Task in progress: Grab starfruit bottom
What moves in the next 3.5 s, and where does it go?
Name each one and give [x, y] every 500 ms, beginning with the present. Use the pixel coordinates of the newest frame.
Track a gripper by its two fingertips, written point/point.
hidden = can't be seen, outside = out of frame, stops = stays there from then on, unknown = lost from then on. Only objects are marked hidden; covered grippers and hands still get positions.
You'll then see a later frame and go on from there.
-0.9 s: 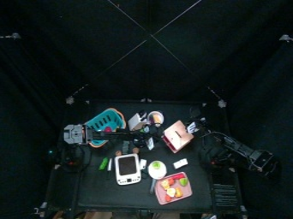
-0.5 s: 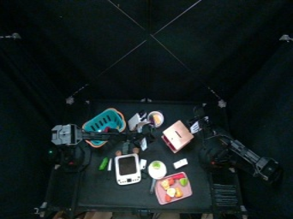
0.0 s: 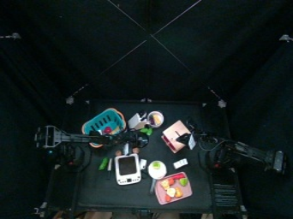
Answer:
robot's left gripper: [142, 145]/[142, 148] [129, 145]/[129, 149] [127, 146]/[126, 150] [125, 148]/[125, 152] stops
robot's right gripper: [176, 142]/[176, 142] [170, 151]/[170, 151] [166, 164]/[166, 163] [158, 169]/[158, 169] [153, 169]/[161, 165] [152, 168]/[160, 164] [151, 167]/[160, 164] [153, 165]/[160, 163]

